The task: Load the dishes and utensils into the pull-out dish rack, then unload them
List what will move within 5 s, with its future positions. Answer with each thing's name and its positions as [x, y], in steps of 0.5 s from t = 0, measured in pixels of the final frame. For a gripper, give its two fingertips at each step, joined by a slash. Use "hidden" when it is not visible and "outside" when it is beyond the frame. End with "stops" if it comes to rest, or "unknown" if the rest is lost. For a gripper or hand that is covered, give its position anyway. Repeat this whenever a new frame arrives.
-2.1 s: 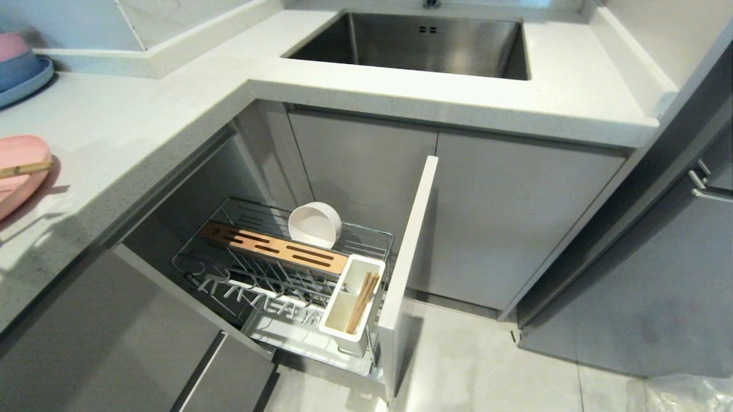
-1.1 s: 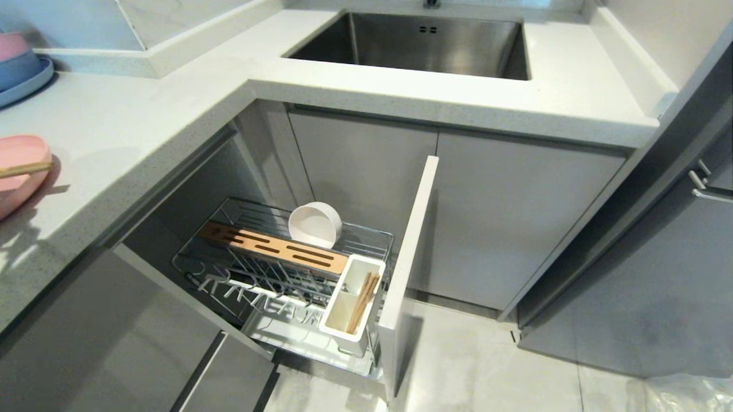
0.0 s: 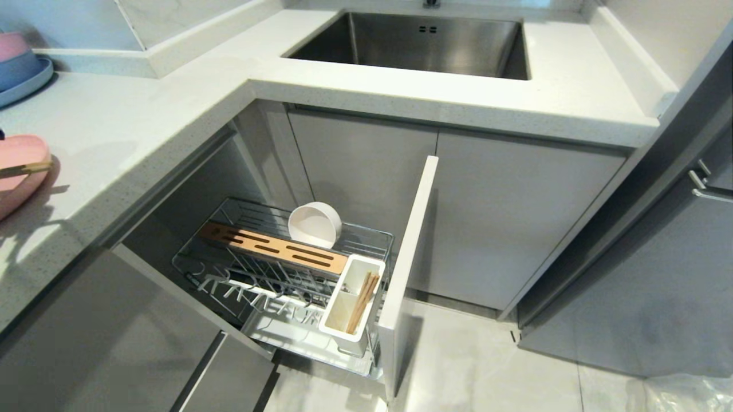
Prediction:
robot's left gripper: outside outside/[3, 134] outside outside outside/[8, 122] outside/[11, 129] outside/[13, 136] outside/[14, 138] outside/[3, 155] outside outside

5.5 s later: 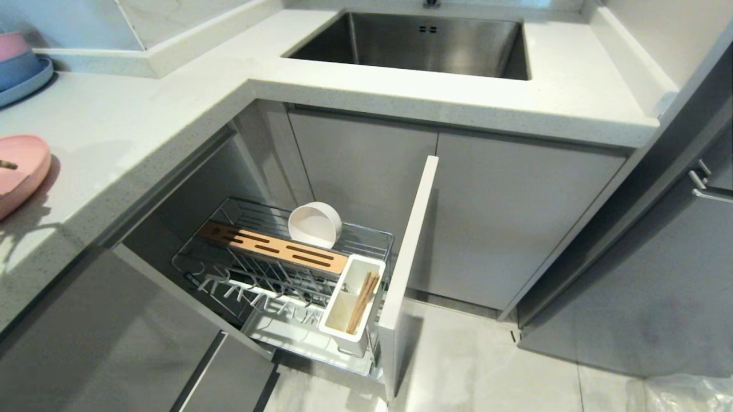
pair of wooden chopsticks: [3, 164] [15, 127] [65, 92] [101, 183] [189, 276] [267, 291] [304, 306] [321, 308] [328, 312] [335, 315] [338, 317]
robot's left gripper: outside [13, 122]/[14, 119] [74, 96]/[76, 93] [120, 182]/[121, 179] [204, 276]/[207, 273] [274, 293]/[276, 291] [306, 309]/[308, 307] [323, 313]/[325, 311] [332, 314]/[333, 312] [337, 315]/[338, 313] [340, 318]/[342, 317]

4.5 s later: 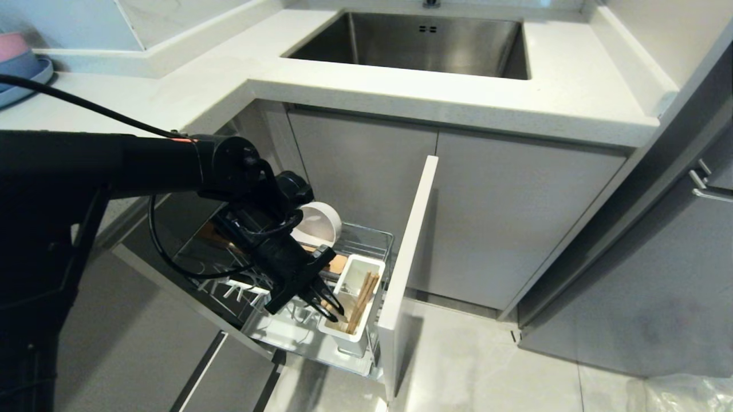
robot's left gripper: [336, 315]/[338, 313] [340, 318]/[341, 316] [342, 319]/[343, 318] [341, 321]/[343, 320] [340, 322]/[342, 320] [327, 332]/[350, 308] [311, 332]/[351, 291] [296, 308]/[332, 270] [289, 253]/[290, 252] [201, 176]/[202, 174] [2, 132]/[3, 131]

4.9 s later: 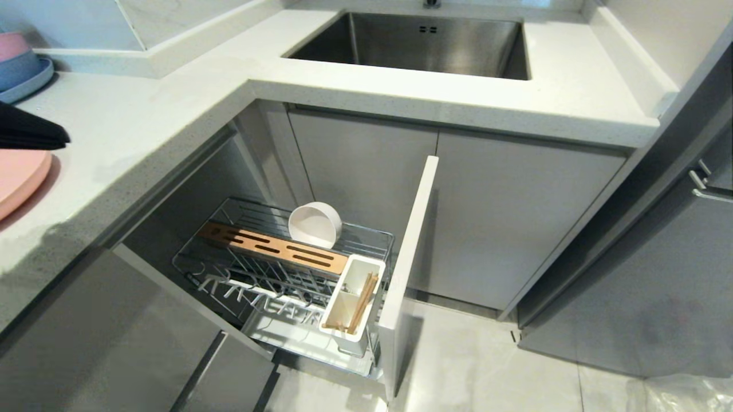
robot's left gripper: [63, 138]/[64, 137] outside outside outside outside outside outside outside outside outside outside

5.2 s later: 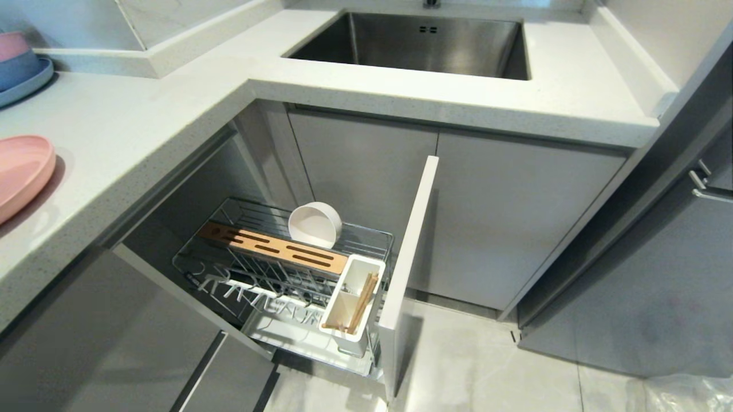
metal spoon: hidden hidden hidden [50, 150] [162, 223] [249, 257] [301, 272] [332, 280] [344, 285] [348, 286] [349, 288]
robot's left gripper: outside outside outside [47, 156]/[49, 154] [172, 225]/[174, 224] [255, 258]/[257, 257] [310, 277]/[312, 276] [332, 280]/[333, 280] [340, 288]/[341, 288] [348, 286]/[349, 286] [351, 289]/[352, 289]

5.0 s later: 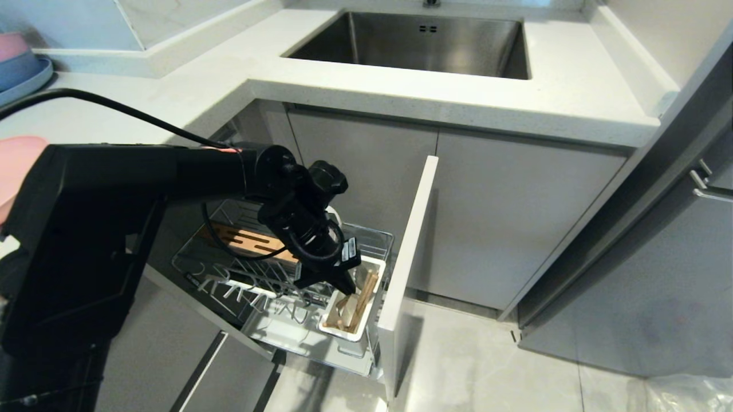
robot's left gripper: [351, 289]/[352, 289] [352, 290]/[353, 289] [349, 284]/[350, 283] [349, 284]/[349, 284] [346, 283]/[346, 283] [332, 288]/[360, 276] [314, 273]/[357, 256] [287, 244]/[342, 221] [244, 205]/[285, 184] [155, 134]/[157, 134] outside

